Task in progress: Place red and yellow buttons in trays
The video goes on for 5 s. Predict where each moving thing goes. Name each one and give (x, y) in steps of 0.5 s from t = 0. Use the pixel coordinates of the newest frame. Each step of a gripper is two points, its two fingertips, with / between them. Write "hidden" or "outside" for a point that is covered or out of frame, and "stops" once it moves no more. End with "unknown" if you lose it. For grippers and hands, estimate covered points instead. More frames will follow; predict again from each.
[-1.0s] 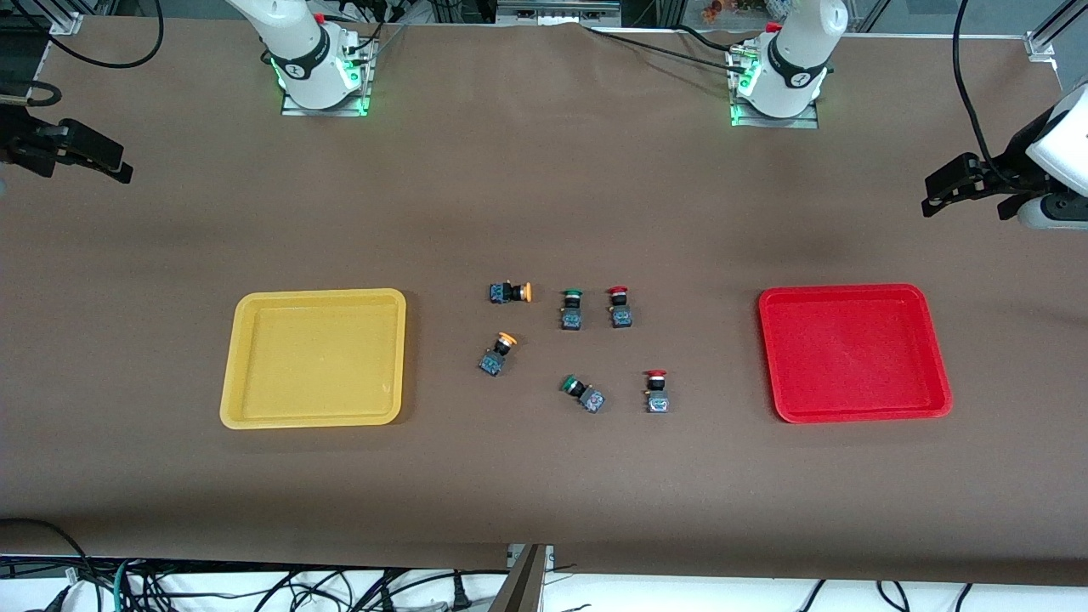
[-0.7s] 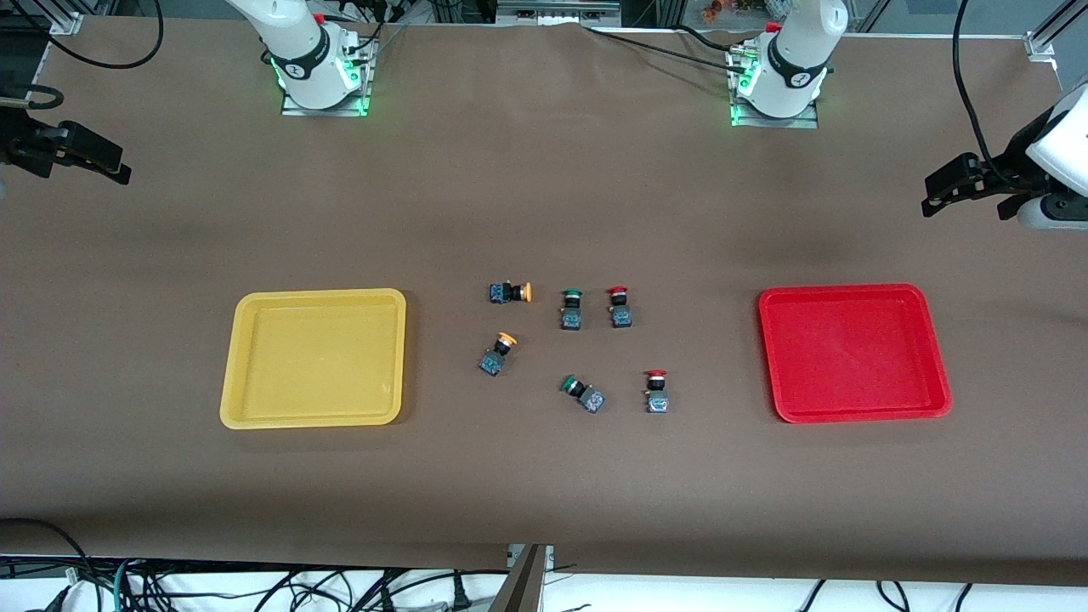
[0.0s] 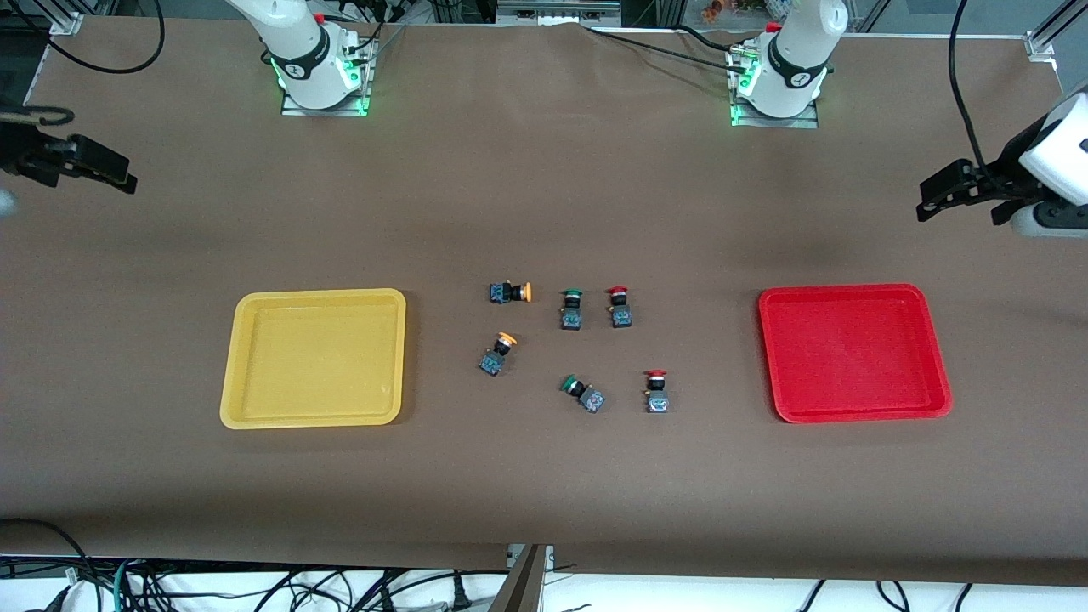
yellow push button: (496, 354) (496, 354) (496, 354) (496, 354) (496, 354) (457, 356) (348, 362) (304, 354) hidden hidden (301, 352)
red push button: (620, 308) (620, 308) (620, 308) hidden hidden hidden hidden (808, 332) hidden hidden (808, 332)
robot's left gripper: (921, 215)/(990, 217) (798, 282)/(856, 290) (652, 340)/(700, 338) (598, 317)/(641, 318) (604, 312)/(625, 312) (735, 326)/(758, 327) (812, 333)/(833, 338) (795, 338)/(838, 349) (708, 367)/(757, 376) (628, 392)/(673, 395) (635, 394)/(675, 398)
robot's right gripper: (60, 181)/(131, 187) (130, 259)/(191, 270) (341, 343)/(381, 368) (449, 349)/(485, 375) (477, 349)/(512, 372) (474, 364)/(490, 374) (335, 380)/(355, 383) (286, 360)/(307, 363) (323, 344)/(366, 362) (484, 292)/(507, 329) (496, 277)/(512, 317)

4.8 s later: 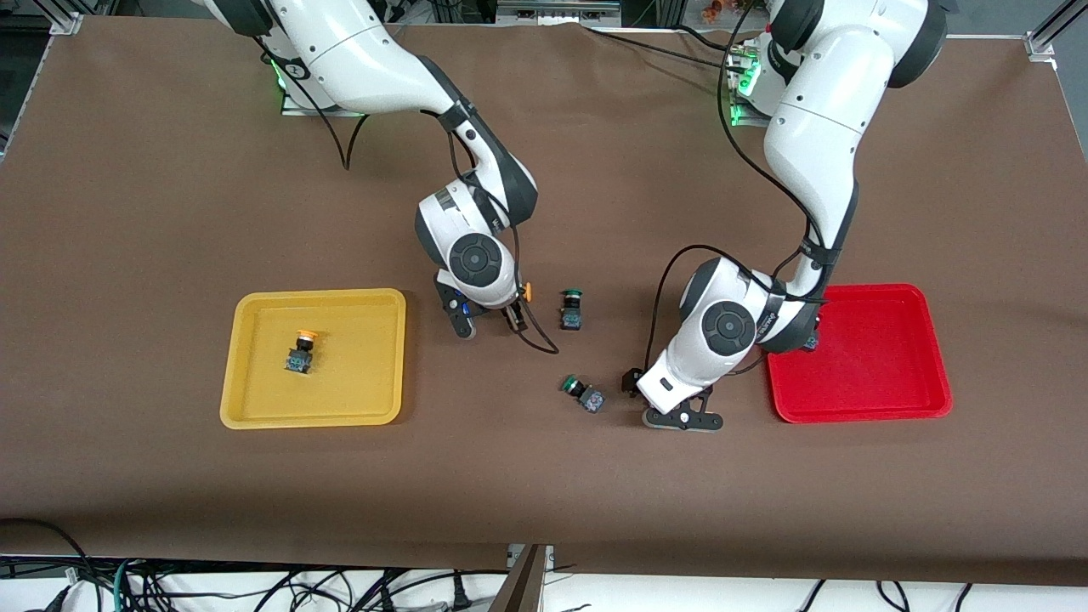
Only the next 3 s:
yellow push button: (510, 292) (489, 298) (469, 304) (442, 314) (408, 327) (373, 340) (355, 347)
robot's left gripper: (632, 393)/(677, 398) (645, 396)/(667, 398) (727, 381)/(751, 383) (854, 363)/(875, 371) (831, 363)/(868, 379) (874, 277)/(936, 301) (934, 205)/(1005, 224)
robot's right gripper: (498, 280)/(516, 319) (497, 270)/(512, 308) (499, 284)/(508, 302) (383, 320)/(400, 334) (332, 333)/(351, 342) (331, 347)/(362, 355) (225, 326)/(281, 328)

